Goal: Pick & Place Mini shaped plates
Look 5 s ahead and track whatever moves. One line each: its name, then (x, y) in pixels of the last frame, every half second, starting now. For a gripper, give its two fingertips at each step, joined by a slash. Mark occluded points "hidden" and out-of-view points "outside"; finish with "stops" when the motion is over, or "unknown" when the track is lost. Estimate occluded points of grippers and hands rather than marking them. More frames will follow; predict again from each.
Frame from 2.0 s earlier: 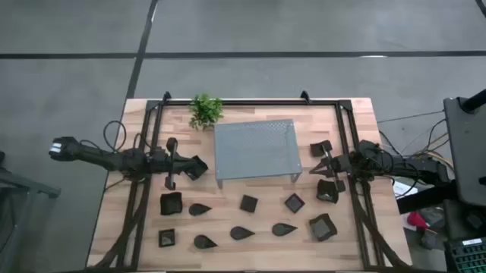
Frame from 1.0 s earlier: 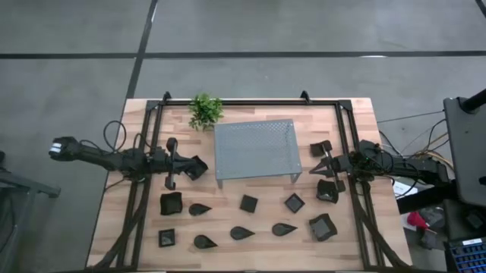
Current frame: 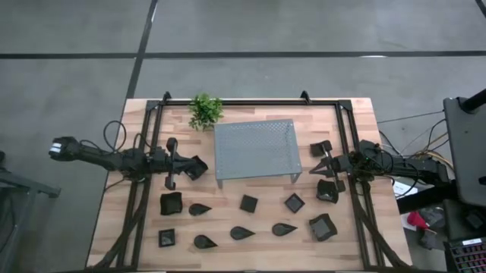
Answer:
robot's right gripper: (309, 173)/(309, 173) (308, 169)/(308, 169) (308, 171)/(308, 171) (310, 178)/(310, 178) (312, 188)/(312, 188) (316, 200)/(316, 200) (322, 208)/(322, 208) (322, 207)/(322, 207) (322, 207)/(324, 201) (323, 203)/(324, 198) (324, 200)/(325, 197)

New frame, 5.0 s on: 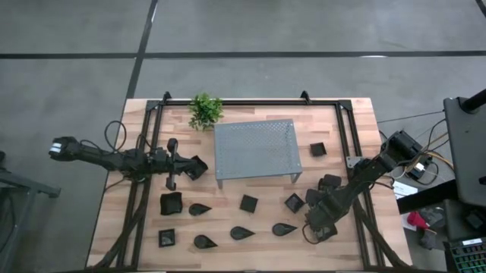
black square dish: (330, 187) (330, 186) (324, 176) (307, 159) (292, 140) (281, 126) stops
robot's right gripper: (324, 200)/(325, 197) (326, 199)/(326, 199) (317, 188)/(317, 187) (303, 169)/(303, 169) (291, 148)/(291, 148) (281, 135)/(281, 135) (281, 138)/(281, 138) (284, 138)/(284, 138) (284, 138)/(284, 138) (282, 140)/(282, 134) (286, 163)/(289, 158)

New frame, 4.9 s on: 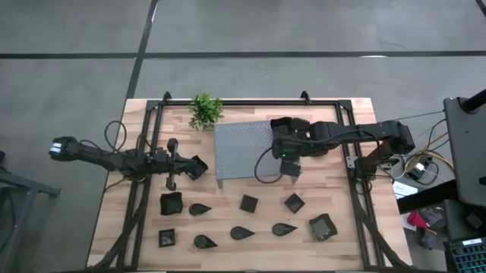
black square dish: (323, 227) (323, 227) (323, 227) (323, 227) (323, 227) (324, 227) (325, 227) (326, 226) (321, 215) (301, 211) (271, 193)
robot's right gripper: (285, 153)/(287, 147) (297, 197)/(299, 194) (308, 220)/(309, 217) (311, 234)/(313, 231) (312, 237)/(314, 234) (313, 234)/(315, 232) (315, 233)/(317, 231) (318, 232)/(318, 231) (322, 227)/(322, 226) (302, 222)/(302, 222) (273, 202)/(273, 202)

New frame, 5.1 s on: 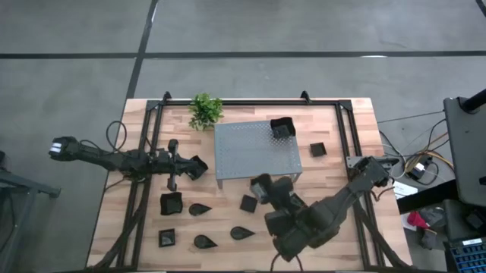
black square dish: (265, 189) (277, 149) (283, 131) (286, 122) (284, 123) (283, 124) stops
robot's right gripper: (270, 197)/(270, 196) (283, 158)/(283, 158) (293, 133)/(293, 133) (290, 132)/(290, 132) (288, 131)/(288, 131) (288, 132)/(288, 130) (288, 137)/(288, 131) (286, 154)/(286, 150) (282, 182)/(282, 179) (272, 218)/(271, 213) (284, 234)/(282, 226)

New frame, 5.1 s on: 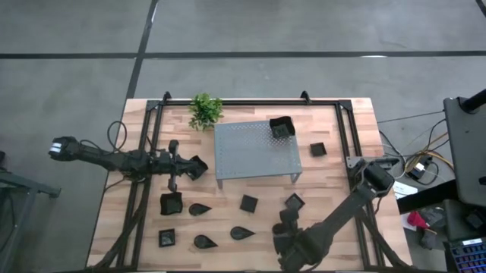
black teardrop dish: (284, 229) (284, 229) (284, 229) (284, 229) (284, 229) (284, 229) (284, 229) (284, 226) (282, 218) (278, 193) (279, 168)
robot's right gripper: (285, 235)/(283, 227) (300, 224)/(299, 219) (297, 225)/(297, 220) (289, 232)/(288, 227) (286, 236)/(285, 232) (286, 237)/(285, 234) (285, 235)/(285, 232) (285, 233)/(285, 233) (285, 223)/(284, 223) (281, 196)/(281, 196) (279, 165)/(279, 165)

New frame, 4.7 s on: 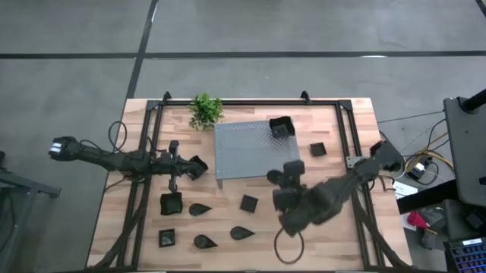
black teardrop dish: (279, 177) (280, 161) (278, 157) stops
robot's right gripper: (280, 181)/(280, 181) (280, 165)/(280, 165) (280, 162)/(280, 162) (279, 162)/(279, 162) (279, 162)/(279, 162) (276, 168)/(276, 162) (258, 197)/(258, 192) (249, 224)/(248, 219) (248, 236)/(246, 228) (252, 241)/(250, 235) (249, 244)/(247, 238)

